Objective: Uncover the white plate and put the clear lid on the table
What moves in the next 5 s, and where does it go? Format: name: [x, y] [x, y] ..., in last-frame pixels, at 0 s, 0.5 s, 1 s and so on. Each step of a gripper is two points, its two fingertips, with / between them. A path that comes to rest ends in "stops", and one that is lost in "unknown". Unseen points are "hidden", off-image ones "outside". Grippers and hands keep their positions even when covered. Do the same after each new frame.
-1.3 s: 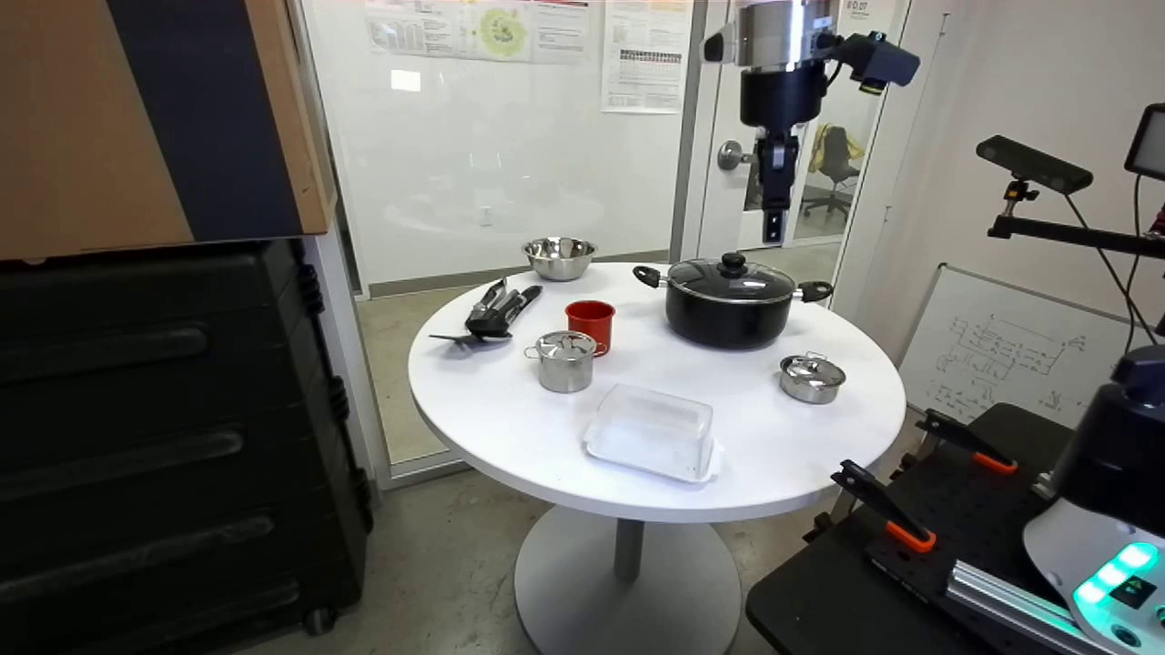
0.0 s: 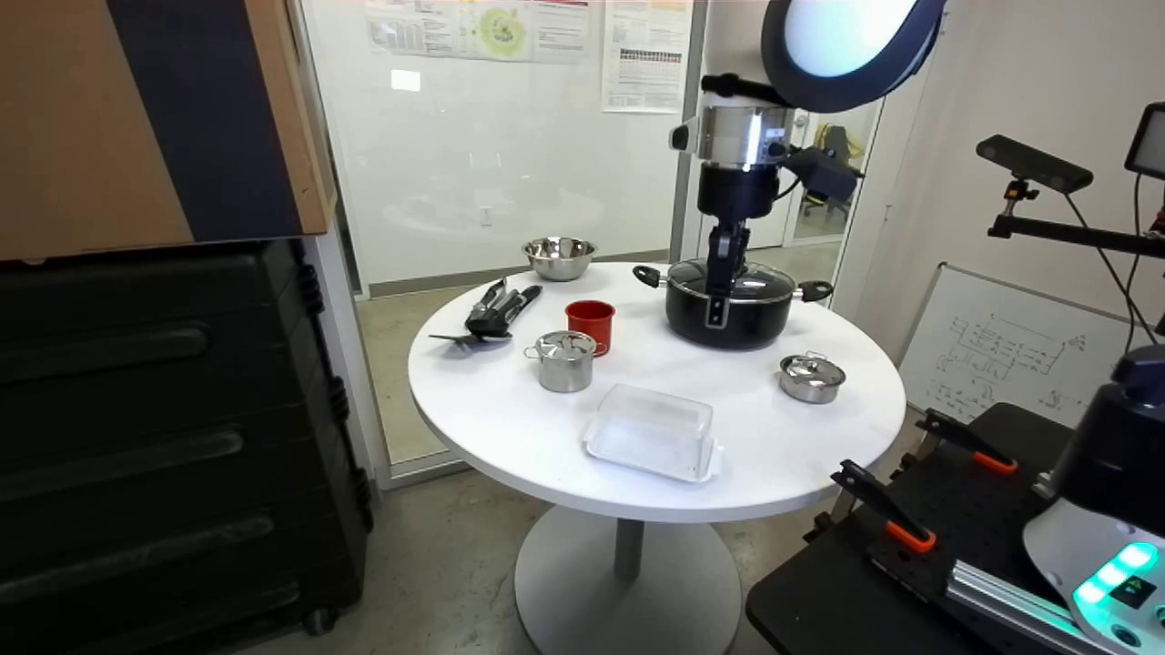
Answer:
gripper: [722, 293]/[713, 323] [702, 336]/[689, 361] [681, 362]/[683, 391] [672, 361]/[667, 391] [680, 370]/[671, 402] [680, 374]/[670, 406] [670, 380]/[660, 413] [663, 383]/[651, 416] stops

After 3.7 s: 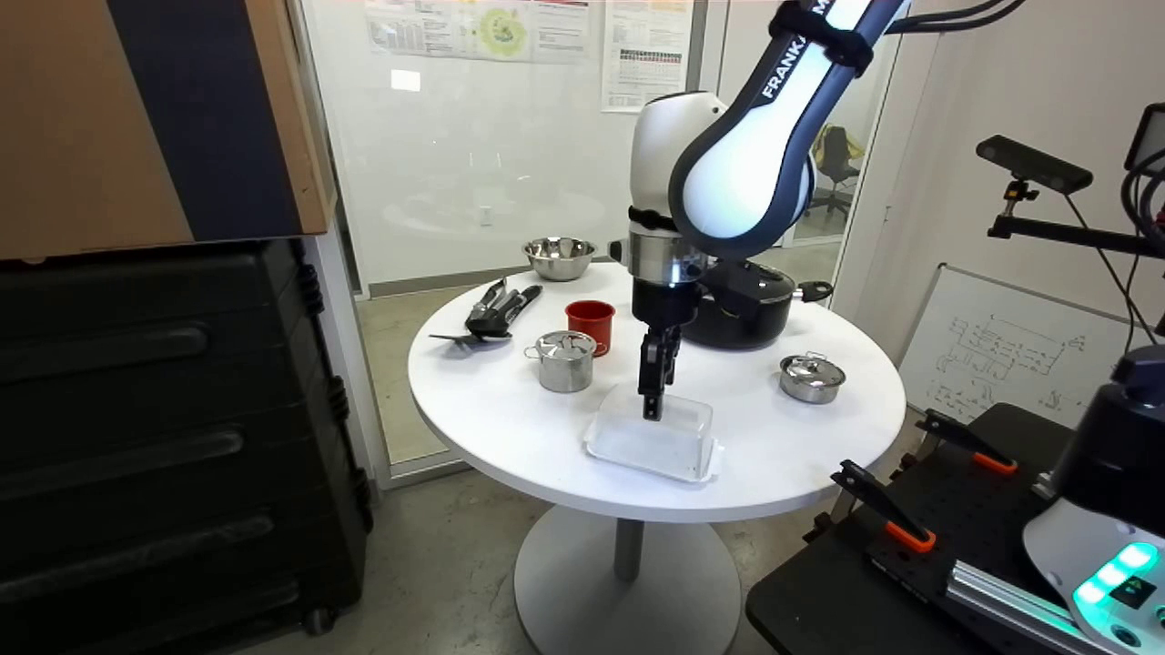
clear plastic lid: [650, 431] [650, 431] [650, 431] [650, 431] [652, 431] [649, 427] [639, 406] [656, 362] [699, 363] [712, 377] [706, 391]
gripper: [663, 384]/[651, 417] [664, 387]/[650, 422] [665, 388]/[649, 422] [669, 389]/[651, 424] [671, 394]/[654, 429] [671, 398]/[655, 431] [651, 376]/[633, 406] [676, 333]/[656, 358] [723, 336]/[702, 358] [728, 350]/[716, 377] [720, 363]/[709, 393]

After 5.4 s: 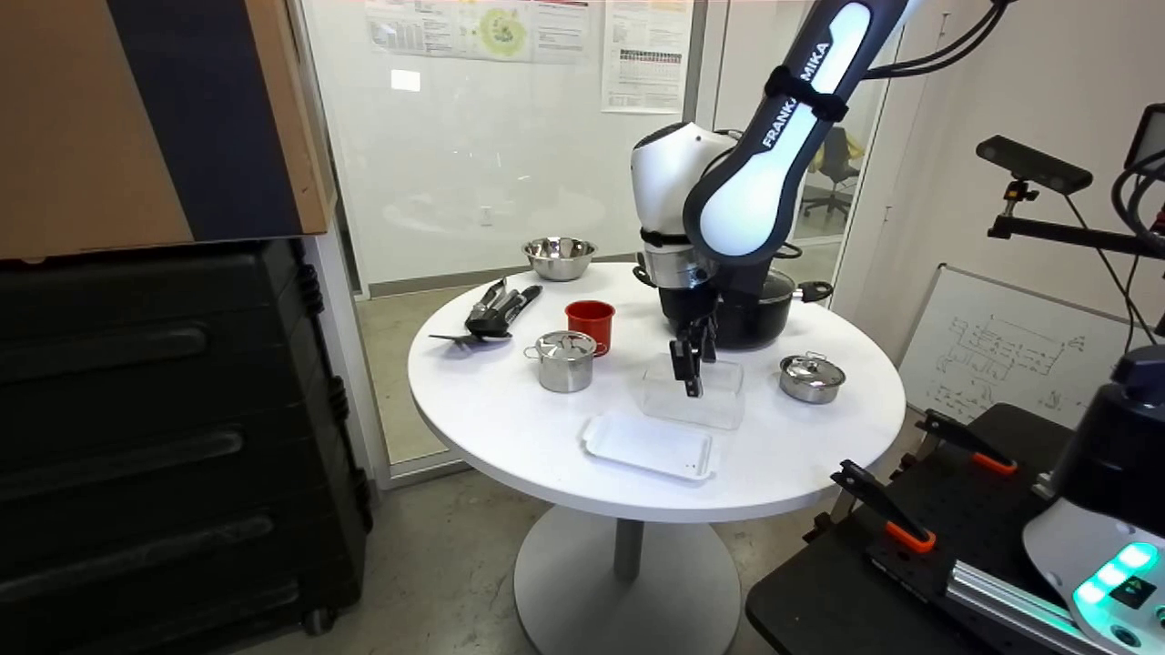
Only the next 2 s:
gripper: [707, 363]/[695, 394] [700, 367]/[686, 402] [696, 362]/[681, 397] [678, 323]/[662, 357] [661, 293]/[645, 327]

